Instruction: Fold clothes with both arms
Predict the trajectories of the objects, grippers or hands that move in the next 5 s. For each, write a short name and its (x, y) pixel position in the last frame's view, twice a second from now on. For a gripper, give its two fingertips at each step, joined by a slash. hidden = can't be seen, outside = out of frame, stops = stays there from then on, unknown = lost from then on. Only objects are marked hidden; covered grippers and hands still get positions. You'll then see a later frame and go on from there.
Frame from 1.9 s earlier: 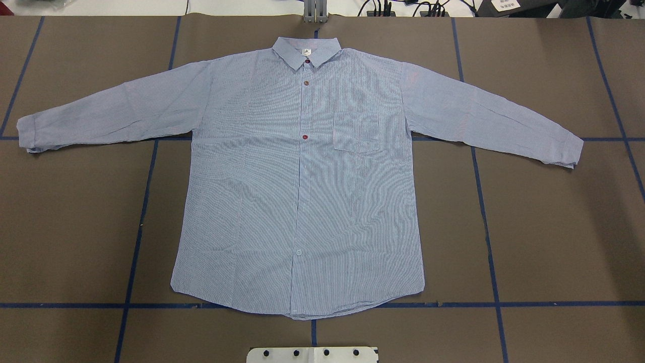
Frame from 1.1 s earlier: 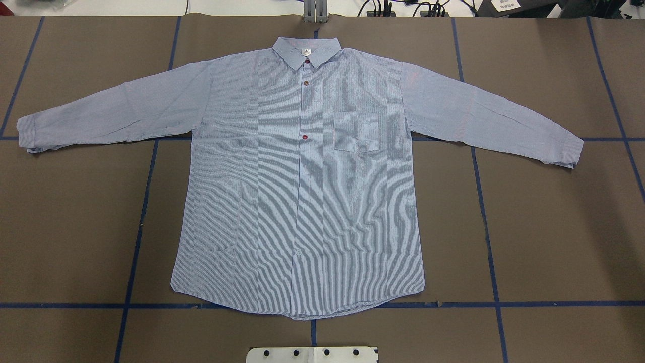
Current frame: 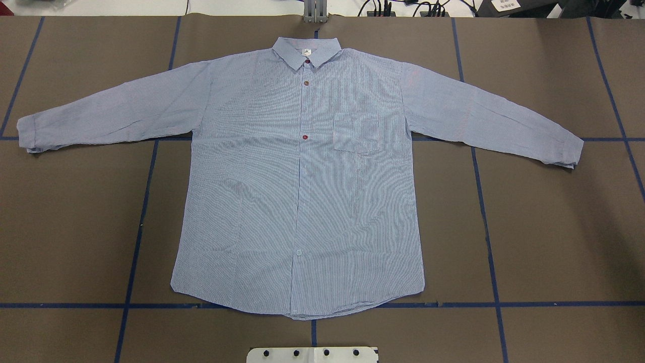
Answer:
blue striped shirt: (300, 167) (300, 167) (300, 167) (300, 167) (300, 167) (301, 168) (302, 168) (302, 168) (297, 167) (287, 167) (282, 171)
robot's right gripper: outside (583, 121)/(619, 124) (562, 136)/(592, 143) (557, 147)/(584, 154) (556, 154)/(581, 160) (559, 155)/(581, 160) (563, 158)/(573, 160) (562, 154)/(563, 154) (503, 98)/(504, 98) (393, 51)/(395, 52) (315, 71)/(316, 71)

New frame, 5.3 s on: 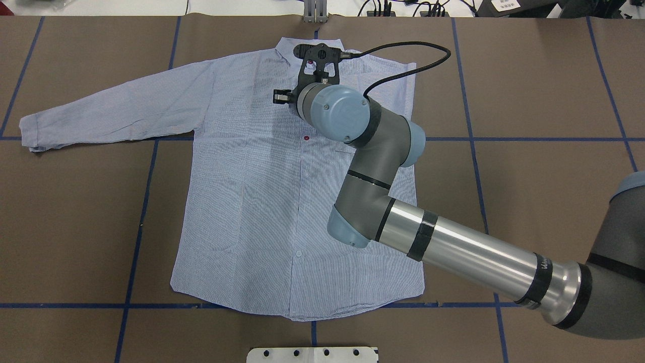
robot's left gripper: outside outside outside outside outside outside/(19, 119) (16, 129)/(42, 136) (17, 137)/(42, 142) (26, 139)/(39, 140) (33, 139)/(33, 139) (56, 129)/(56, 129)
robot's right gripper: (293, 95)/(295, 95) (265, 114)/(276, 115) (267, 86)/(305, 88) (357, 29)/(400, 27) (494, 18)/(538, 7) (545, 35)/(587, 22) stops

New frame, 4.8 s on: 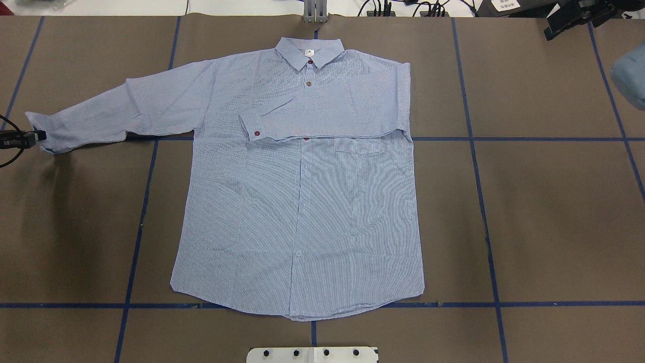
blue striped shirt: (279, 172) (284, 173) (291, 174) (297, 177) (301, 181) stops
robot's left gripper: (45, 134)/(45, 134) (92, 101)/(93, 101) (181, 59)/(181, 59) (261, 67)/(262, 67) (316, 94)/(316, 94) (340, 127)/(340, 127) (341, 144)/(362, 148) (300, 153)/(333, 169) (227, 173)/(260, 193) (175, 221)/(211, 230) (171, 253)/(207, 256)
robot's right gripper: (548, 36)/(591, 24) (549, 37)/(591, 25) (549, 38)/(592, 26) (549, 38)/(592, 26) (550, 39)/(593, 27) (550, 40)/(593, 28) (539, 42)/(583, 33) (469, 95)/(514, 94) (420, 192)/(465, 196) (438, 239)/(479, 243) (445, 242)/(486, 246)

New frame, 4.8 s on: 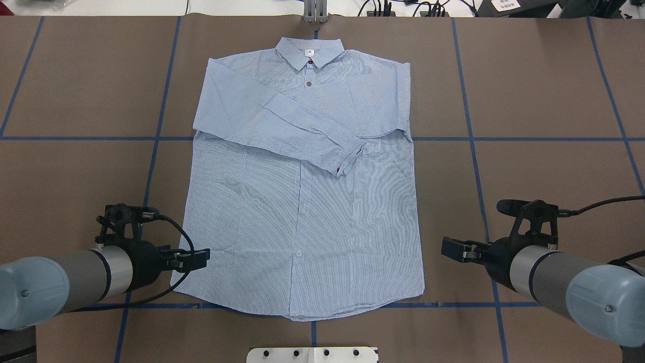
robot's left gripper: (173, 248)/(209, 252) (171, 257)/(204, 259) (175, 267)/(203, 269) (177, 273)/(199, 275) (174, 274)/(196, 276) (171, 275)/(194, 277) (173, 278)/(193, 279) (178, 280)/(180, 280) (175, 281)/(176, 281) (186, 280)/(187, 280) (188, 280)/(189, 280)
robot's right gripper: (445, 242)/(485, 246) (444, 242)/(485, 246) (445, 242)/(486, 247) (445, 242)/(486, 247) (445, 243)/(486, 248) (445, 244)/(486, 248) (445, 244)/(486, 248) (445, 244)/(486, 248) (445, 245)/(485, 251) (437, 254)/(475, 267) (403, 271)/(438, 287)

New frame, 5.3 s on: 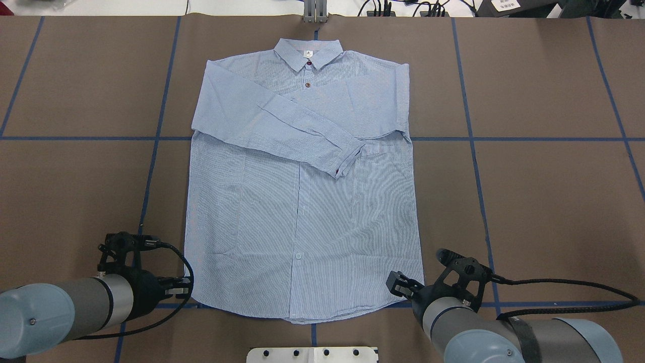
blue striped shirt: (303, 185) (303, 185) (303, 185) (303, 185) (303, 185) (303, 185) (303, 185) (304, 197) (306, 228) (303, 232) (304, 206)
robot's left gripper: (188, 280)/(189, 280) (190, 282)/(191, 282) (191, 282)/(192, 282) (190, 282)/(191, 282) (190, 282)/(191, 282) (190, 282)/(191, 282) (189, 282)/(190, 282) (191, 283)/(192, 283) (171, 307)/(172, 307) (157, 292)/(158, 292) (174, 203)/(175, 204)
robot's right gripper: (398, 276)/(432, 291) (400, 282)/(430, 295) (405, 288)/(427, 296) (408, 288)/(429, 296) (409, 288)/(429, 295) (409, 290)/(430, 297) (417, 292)/(423, 294) (419, 284)/(420, 284) (454, 289)/(454, 289) (456, 270)/(456, 270) (434, 190)/(435, 190)

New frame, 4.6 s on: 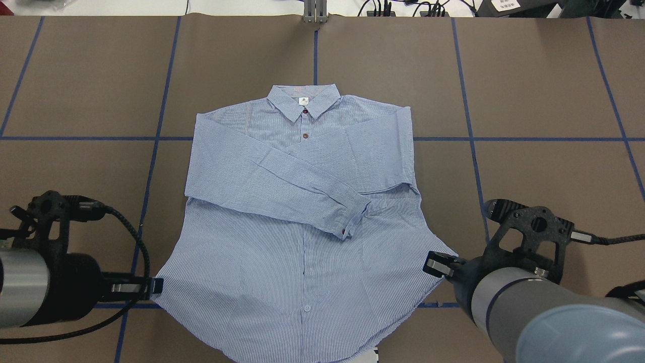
blue striped shirt: (302, 233) (304, 202) (305, 170) (304, 156) (302, 147) stops
robot's left gripper: (160, 283)/(162, 283) (176, 190)/(177, 190) (193, 123)/(194, 123) (198, 99)/(199, 99) (196, 74)/(197, 74) (190, 81)/(191, 81) (185, 90)/(201, 94) (165, 124)/(200, 134) (178, 181)/(213, 189) (176, 191)/(210, 199) (177, 193)/(210, 201)
robot's right gripper: (453, 262)/(453, 262) (434, 179)/(434, 179) (420, 112)/(420, 112) (387, 87)/(387, 87) (390, 49)/(390, 49) (401, 83)/(401, 83) (389, 92)/(402, 94) (392, 78)/(428, 85) stops

